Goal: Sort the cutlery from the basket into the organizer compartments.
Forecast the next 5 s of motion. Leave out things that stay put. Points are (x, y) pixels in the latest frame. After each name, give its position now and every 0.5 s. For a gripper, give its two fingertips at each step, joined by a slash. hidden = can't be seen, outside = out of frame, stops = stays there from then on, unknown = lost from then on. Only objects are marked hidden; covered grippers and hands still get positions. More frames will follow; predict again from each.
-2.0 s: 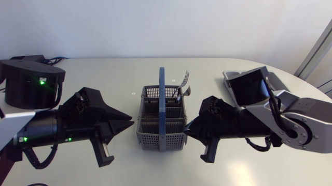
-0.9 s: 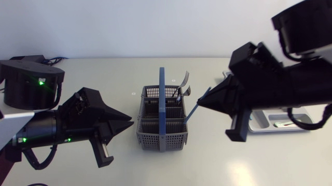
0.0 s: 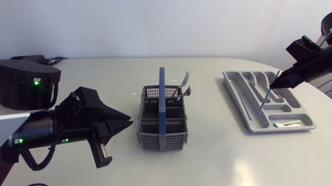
blue chopstick: (269, 93) (259, 101) (253, 105) (250, 105) (249, 107) (248, 110) stops
metal fork: (180, 100) (180, 100) (180, 100) (180, 100) (180, 100) (180, 100) (180, 100) (181, 101) (183, 112) (184, 121) (182, 128)
metal fork: (179, 90) (179, 90) (179, 90) (179, 90) (179, 90) (179, 90) (179, 90) (178, 91) (184, 100) (191, 110) (195, 119)
small metal whisk: (176, 105) (176, 105) (176, 105) (176, 105) (176, 105) (176, 105) (176, 105) (176, 106) (178, 114) (178, 122) (174, 128)
robot's left gripper: (131, 123)/(133, 128) (131, 123)/(133, 128) (131, 123)/(133, 128) (131, 123)/(133, 128) (130, 130)/(132, 135) (136, 152)/(137, 155) (142, 154)/(142, 154) (142, 147)/(142, 147) (131, 139)/(131, 139) (129, 132)/(129, 132) (132, 121)/(132, 121)
robot's right gripper: (269, 88)/(269, 88) (260, 93)/(260, 93) (251, 97)/(251, 97) (245, 95)/(246, 95) (238, 91)/(244, 91) (204, 85)/(205, 85) (182, 88)/(182, 88) (179, 97)/(179, 97) (181, 103)/(181, 103) (188, 112)/(188, 112) (192, 124)/(192, 124)

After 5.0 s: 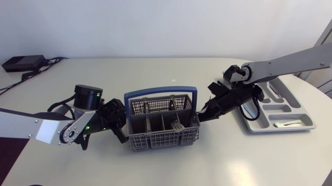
metal fork: (182, 128) (181, 129) (180, 130) (180, 130) (180, 131) (182, 131) (184, 131) (186, 129) (185, 118) (183, 103) (197, 116)
metal fork: (195, 119) (195, 125) (195, 130) (195, 130) (195, 130) (196, 128) (196, 127) (195, 130) (196, 128) (195, 130) (195, 130)
robot's left gripper: (132, 121)/(132, 121) (127, 116)/(127, 116) (125, 111)/(126, 112) (157, 127)/(159, 133) (169, 128)/(171, 134) (179, 132)/(181, 139) (180, 134)/(182, 139) (181, 132)/(183, 137) (180, 112)/(183, 117) (173, 104)/(175, 110) (186, 117)/(188, 122)
robot's right gripper: (192, 124)/(192, 124) (197, 124)/(198, 123) (213, 116)/(218, 115) (220, 122)/(226, 118) (221, 126)/(227, 122) (225, 128)/(231, 124) (226, 132)/(231, 128) (227, 132)/(232, 128) (228, 135)/(233, 129) (231, 128)/(235, 116) (219, 134)/(220, 114)

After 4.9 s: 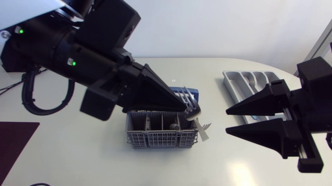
metal fork: (195, 114) (204, 121) (204, 122) (212, 122) (247, 97) (267, 85) (269, 85) (268, 85) (266, 85) (262, 88) (261, 88)
robot's left gripper: (184, 114)/(186, 119) (194, 116)/(196, 120) (194, 116)/(196, 120) (177, 77)/(183, 82) (167, 77)/(180, 88) (182, 109)/(195, 132) (183, 115)/(194, 139) (182, 118)/(193, 142) (183, 118)/(194, 144) stops
robot's right gripper: (223, 133)/(224, 113) (203, 137)/(204, 119) (198, 131)/(199, 128) (205, 128)/(205, 128) (247, 91)/(247, 91) (267, 83)/(267, 83) (271, 77)/(271, 77) (269, 78)/(269, 78) (264, 83)/(264, 83) (260, 89)/(261, 89) (260, 88)/(269, 86)

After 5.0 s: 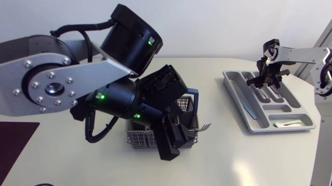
metal fork: (195, 130) (195, 130) (195, 130) (195, 129) (194, 127) (196, 122) (197, 117) (199, 114) (199, 116) (200, 119) (237, 98)
robot's left gripper: (182, 118)/(193, 145) (192, 125)/(202, 151) (199, 127)/(205, 145) (203, 132)/(205, 136) (201, 128)/(201, 128) (199, 91)/(199, 91) (199, 99)/(199, 99) (204, 110)/(204, 110) (205, 112)/(205, 112) (198, 92)/(204, 101) (177, 80)/(191, 100)
robot's right gripper: (260, 88)/(269, 86) (254, 88)/(266, 84) (248, 99)/(261, 93) (242, 115)/(255, 106) (239, 120)/(252, 110) (225, 132)/(236, 116) (208, 138)/(215, 118) (198, 131)/(201, 117) (195, 127)/(195, 124) (196, 127)/(196, 127) (232, 105)/(232, 105)

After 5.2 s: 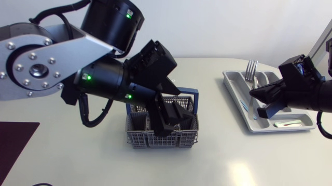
metal fork: (252, 89) (268, 81) (269, 82) (269, 84) (264, 87) (261, 88) hidden hidden hidden hidden hidden
robot's left gripper: (179, 98)/(191, 124) (178, 102)/(189, 129) (177, 106)/(187, 133) (179, 109)/(188, 137) (180, 111)/(188, 140) (175, 110)/(184, 138) (172, 114)/(177, 142) (165, 123)/(169, 150) (160, 125)/(164, 151) (153, 125)/(157, 151) (148, 122)/(153, 149)
robot's right gripper: (250, 93)/(250, 93) (268, 82)/(268, 82) (273, 78)/(273, 78) (270, 83)/(270, 83) (264, 86)/(265, 86) (262, 81)/(272, 79) (249, 84)/(261, 79) (220, 119)/(229, 105) (191, 128)/(199, 116) (176, 133)/(184, 122) (173, 129)/(180, 121)

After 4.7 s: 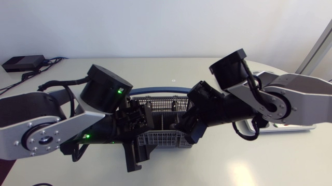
gray cutlery basket with blue handle: (162, 121) (162, 121) (165, 120) (169, 115) stops
small metal whisk: (173, 129) (173, 129) (174, 129) (176, 122) (175, 115) (184, 120) (214, 121) (248, 122) (282, 122) (288, 122) (287, 122)
robot's left gripper: (150, 124)/(155, 150) (147, 123)/(152, 150) (146, 123)/(151, 150) (147, 128)/(152, 155) (150, 131)/(154, 158) (150, 131)/(154, 158) (149, 129)/(154, 156) (149, 128)/(154, 155) (147, 125)/(153, 151) (145, 122)/(151, 149) (141, 121)/(147, 148)
robot's right gripper: (174, 129)/(182, 119) (172, 129)/(177, 123) (172, 128)/(173, 127) (175, 122)/(176, 122) (178, 120)/(178, 120) (190, 129)/(191, 129) (238, 130)/(239, 130) (279, 123)/(279, 123) (296, 120)/(296, 120) (291, 126)/(291, 126) (270, 124)/(280, 123)

